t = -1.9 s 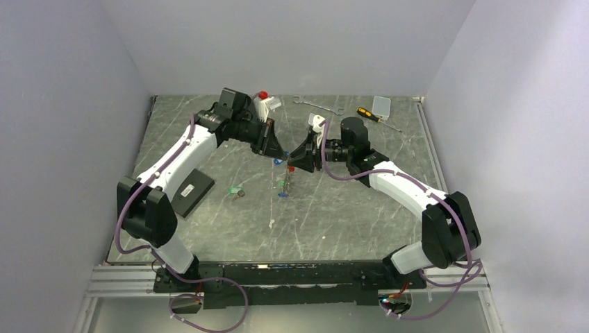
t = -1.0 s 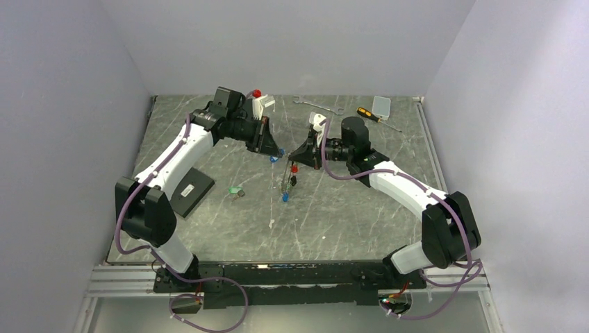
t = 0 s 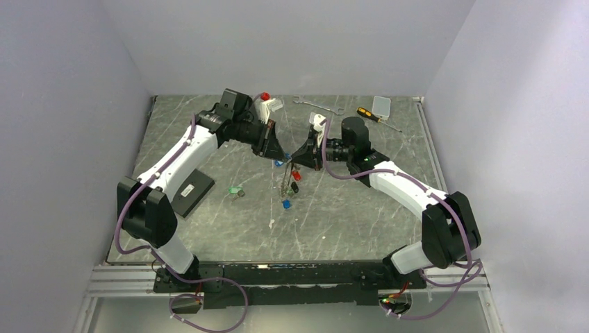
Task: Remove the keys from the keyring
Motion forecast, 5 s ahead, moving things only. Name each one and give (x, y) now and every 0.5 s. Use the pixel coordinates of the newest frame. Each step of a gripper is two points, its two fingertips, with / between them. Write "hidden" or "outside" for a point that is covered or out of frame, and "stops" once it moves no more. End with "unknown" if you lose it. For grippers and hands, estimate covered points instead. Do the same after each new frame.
large metal keyring with tagged keys: (289, 182) (288, 182) (285, 182) (287, 182) (287, 182) (289, 182) (299, 180) (326, 175) (337, 191) (326, 182) (321, 178)
key with blue tag: (280, 161) (272, 154) (265, 158) (244, 187) (229, 207) (231, 213) stops
robot's left gripper: (288, 160)/(288, 160) (276, 149)/(276, 149) (272, 152)/(272, 152) (245, 182)/(245, 182) (236, 207)/(236, 207) (236, 210)/(237, 211) (233, 206)/(242, 214) (237, 187)/(249, 199) (239, 185)/(251, 196) (240, 184)/(252, 194) (239, 180)/(252, 189)
robot's right gripper: (289, 159)/(289, 158) (290, 159)/(290, 159) (290, 159)/(290, 159) (290, 159)/(290, 159) (291, 158)/(291, 158) (292, 159)/(292, 158) (300, 158)/(300, 157) (331, 154)/(331, 153) (345, 168)/(346, 168) (327, 158)/(328, 158) (316, 154)/(316, 154)

